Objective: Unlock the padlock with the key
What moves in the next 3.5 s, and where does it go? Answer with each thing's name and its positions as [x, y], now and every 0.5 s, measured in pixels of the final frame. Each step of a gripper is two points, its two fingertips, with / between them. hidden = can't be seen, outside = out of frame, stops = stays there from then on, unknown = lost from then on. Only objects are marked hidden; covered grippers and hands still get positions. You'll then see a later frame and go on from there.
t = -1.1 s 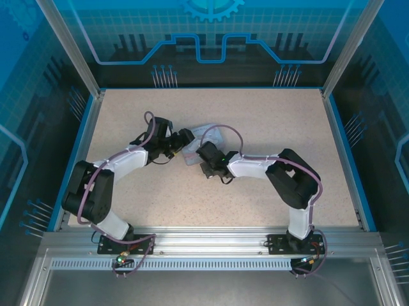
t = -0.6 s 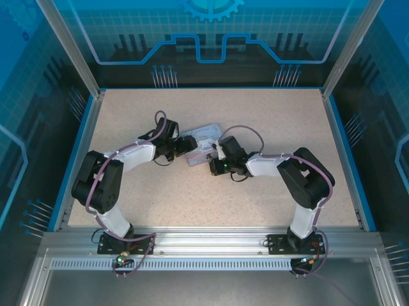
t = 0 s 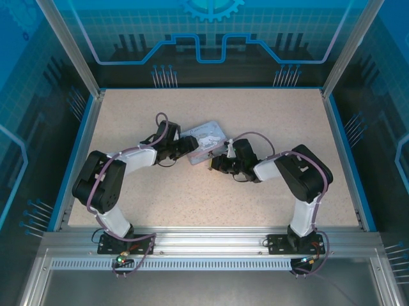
small teal padlock: [213, 156] [217, 154] [226, 156] [239, 160] [249, 163] stops
small metal keys: [211, 166] [215, 161] [223, 161] [235, 164] [244, 166] stops
robot's left gripper: [185, 153]/[196, 147] [190, 151]/[198, 146] [193, 149]/[202, 144] [182, 160]/[199, 151] [145, 141]/[166, 134] [124, 149]/[146, 145] [128, 144]/[150, 142] [130, 144]/[151, 142]
robot's right gripper: [210, 164]/[211, 164] [211, 158]/[212, 159] [233, 145]/[234, 146] [242, 155]/[252, 165] [268, 135]/[288, 145] [276, 144]/[299, 147] [268, 145]/[290, 144] [267, 144]/[289, 143]

